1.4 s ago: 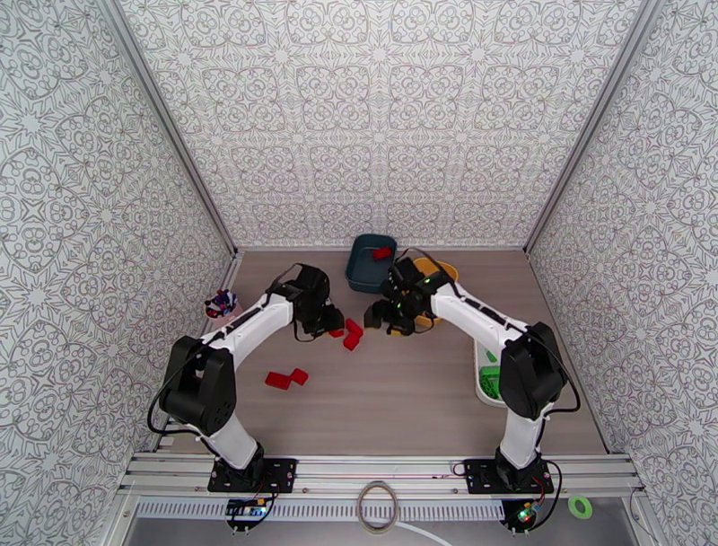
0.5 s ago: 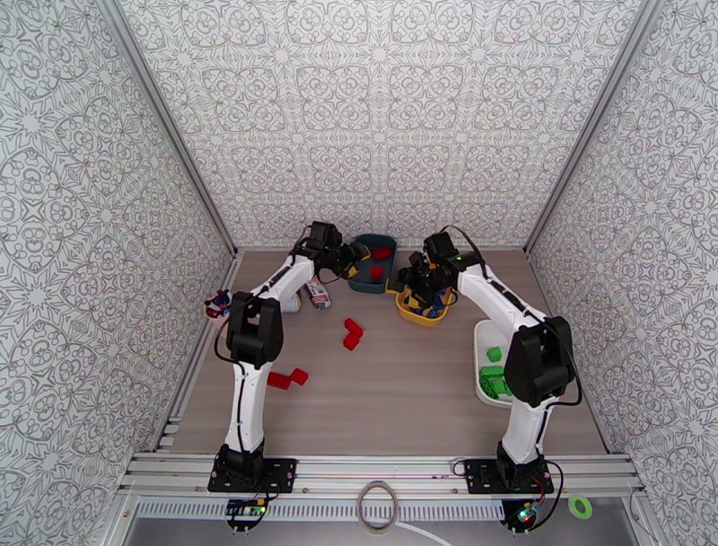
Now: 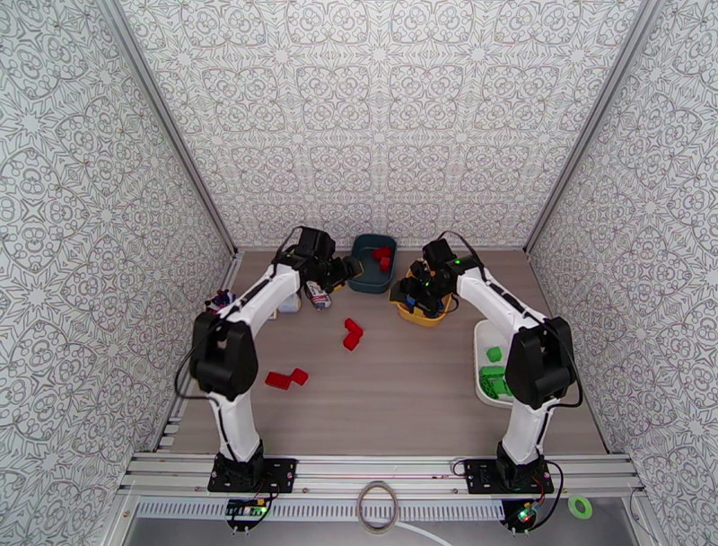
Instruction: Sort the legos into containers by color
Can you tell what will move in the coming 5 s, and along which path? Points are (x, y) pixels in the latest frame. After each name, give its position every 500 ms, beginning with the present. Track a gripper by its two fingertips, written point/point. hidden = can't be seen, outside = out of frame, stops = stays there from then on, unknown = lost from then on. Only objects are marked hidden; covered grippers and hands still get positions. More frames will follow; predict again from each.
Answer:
small red lego brick: (351, 342) (350, 342) (349, 342) (348, 342) (348, 327) (349, 312) (358, 289) (368, 266) stops
left gripper: (342, 288)/(362, 273) (341, 305)/(361, 295) (340, 323)/(359, 318) (339, 340)/(357, 340) (341, 327)/(356, 325) (342, 315)/(356, 309) (347, 293)/(361, 281) (351, 272)/(366, 253) (341, 301)/(363, 289) (341, 327)/(360, 317) (344, 332)/(360, 325)
right gripper: (392, 301)/(417, 312) (392, 321)/(420, 331) (393, 342)/(423, 351) (394, 362)/(425, 370) (389, 344)/(418, 354) (384, 327)/(412, 338) (386, 310)/(411, 321) (388, 292)/(409, 303) (395, 313)/(423, 326) (397, 330)/(427, 340) (397, 330)/(426, 340)

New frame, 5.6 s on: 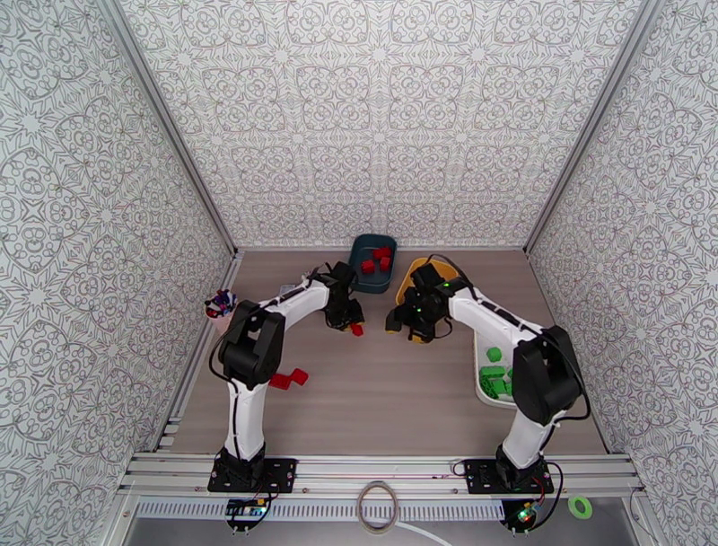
long red lego brick: (355, 327) (361, 298) (368, 270) stops
long red lego brick: (278, 381) (278, 381) (278, 381) (278, 381) (278, 381) (278, 381) (278, 381) (278, 381) (281, 371) (304, 321) (349, 272)
left gripper: (348, 329)/(359, 324) (351, 302)/(363, 290) (353, 275)/(368, 256) (337, 296)/(357, 281) (296, 348)/(319, 331) (273, 385)/(288, 366) (269, 394)/(279, 372) (272, 388)/(280, 371) (276, 377)/(283, 364) (299, 327)/(307, 315) (344, 277)/(354, 263)
right gripper: (387, 330)/(415, 340) (384, 311)/(410, 323) (380, 292)/(405, 306) (387, 313)/(413, 323) (368, 339)/(398, 340) (336, 353)/(364, 343) (328, 360)/(353, 346) (332, 355)/(357, 343) (341, 342)/(368, 333) (363, 314)/(391, 316) (385, 295)/(410, 305)

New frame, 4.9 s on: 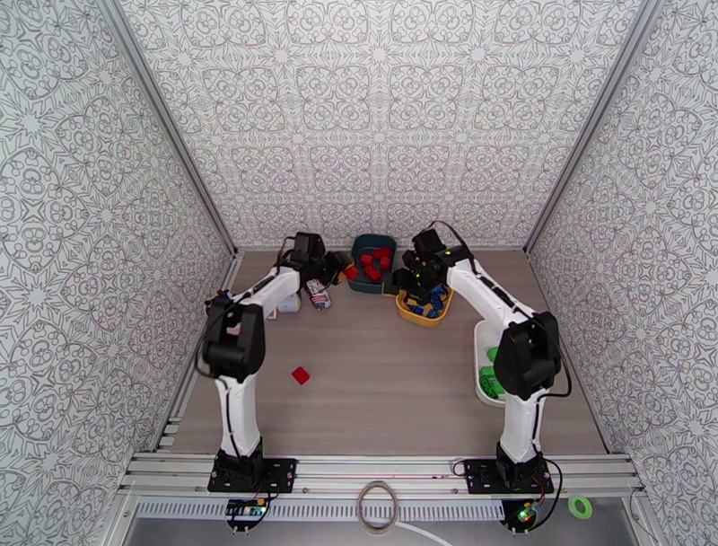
small red lego brick: (301, 375) (301, 375) (301, 375) (301, 375) (301, 375) (302, 376) (337, 305) (374, 279) stops
left gripper: (343, 277)/(352, 265) (344, 276)/(360, 255) (314, 334)/(333, 316) (291, 383)/(311, 367) (294, 384)/(310, 371) (295, 381)/(307, 372) (332, 312)/(343, 302) (350, 282)/(366, 260) (321, 291)/(344, 271) (280, 300)/(299, 288) (267, 305)/(278, 298)
right gripper: (384, 293)/(408, 303) (392, 300)/(418, 311) (390, 323)/(418, 329) (388, 344)/(418, 346) (388, 344)/(418, 346) (387, 343)/(417, 345) (383, 314)/(411, 324) (391, 303)/(418, 316) (412, 302)/(441, 311) (444, 302)/(472, 306) (462, 311)/(487, 315)

